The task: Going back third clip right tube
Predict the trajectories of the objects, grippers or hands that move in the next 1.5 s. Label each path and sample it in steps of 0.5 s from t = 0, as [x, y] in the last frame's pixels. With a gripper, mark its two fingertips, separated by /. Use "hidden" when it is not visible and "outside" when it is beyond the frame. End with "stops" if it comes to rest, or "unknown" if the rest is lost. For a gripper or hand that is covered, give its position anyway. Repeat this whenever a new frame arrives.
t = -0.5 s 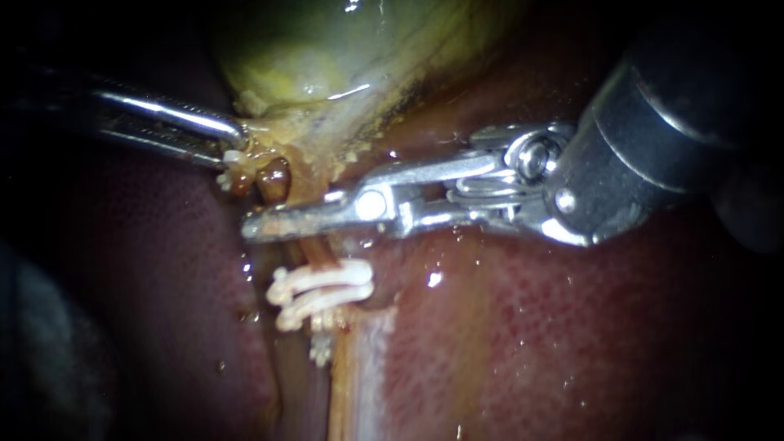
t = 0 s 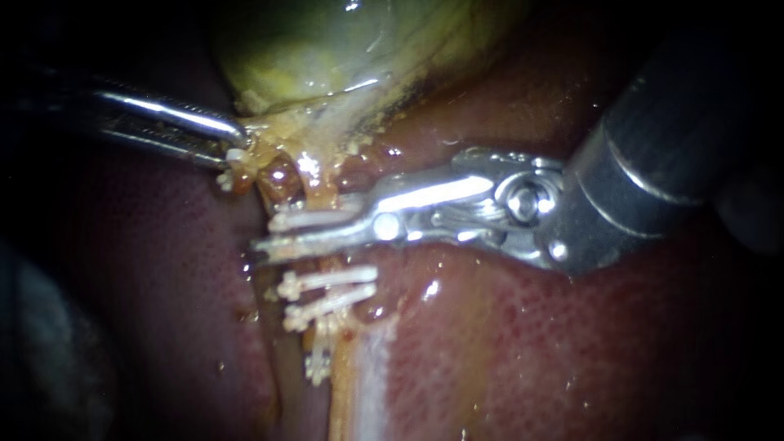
right gripper: [272, 216]/[254, 250] [341, 195]/[320, 261] [435, 202]/[439, 293] [470, 208]/[473, 298]

